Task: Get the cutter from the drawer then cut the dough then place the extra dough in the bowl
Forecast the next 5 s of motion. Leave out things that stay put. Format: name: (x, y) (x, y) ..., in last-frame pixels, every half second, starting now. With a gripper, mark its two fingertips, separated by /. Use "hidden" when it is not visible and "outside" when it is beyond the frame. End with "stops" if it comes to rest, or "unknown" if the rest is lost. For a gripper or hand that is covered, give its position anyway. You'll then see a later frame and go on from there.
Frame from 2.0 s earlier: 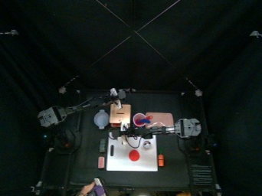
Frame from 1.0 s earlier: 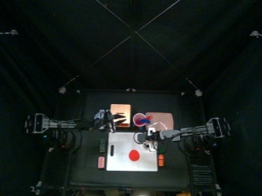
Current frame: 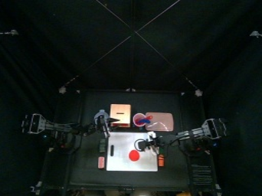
small metal cutter: (147, 145) (143, 146) (139, 147) (135, 152) (134, 154) stops
left gripper: (120, 120)/(120, 120) (120, 120)/(120, 120) (119, 120)/(119, 119) (119, 122)/(119, 120) (119, 127)/(119, 121) (119, 128)/(118, 122) (118, 128)/(118, 122) (120, 131)/(119, 126) (124, 139)/(122, 134) (129, 152)/(129, 143) (130, 155)/(129, 145)
right gripper: (147, 146)/(147, 144) (142, 148)/(142, 145) (138, 149)/(138, 146) (135, 153)/(134, 150) (134, 155)/(134, 153) (134, 156)/(134, 153) (135, 156)/(134, 152) (136, 156)/(136, 150) (139, 155)/(138, 147) (142, 155)/(141, 149) (141, 152)/(140, 146)

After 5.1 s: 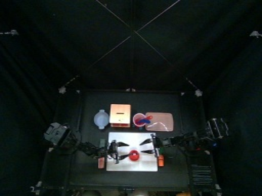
left gripper: (130, 155)/(129, 145) (131, 156)/(131, 147) (132, 158)/(132, 150) (132, 159)/(133, 151) (132, 158)/(132, 151) (132, 156)/(132, 153) (133, 155)/(133, 154) stops
right gripper: (140, 151)/(140, 145) (139, 154)/(139, 148) (138, 157)/(138, 150) (138, 158)/(137, 151) (138, 158)/(137, 152) (137, 156)/(137, 153) stops

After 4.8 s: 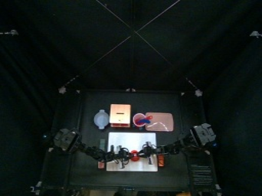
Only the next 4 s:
left gripper: (134, 155)/(134, 155) (134, 155)/(134, 155) (132, 159)/(132, 152) (133, 156)/(133, 150) (131, 155)/(132, 149) (130, 154)/(130, 148) (130, 153)/(129, 149) (130, 154)/(130, 151) (130, 155)/(130, 152)

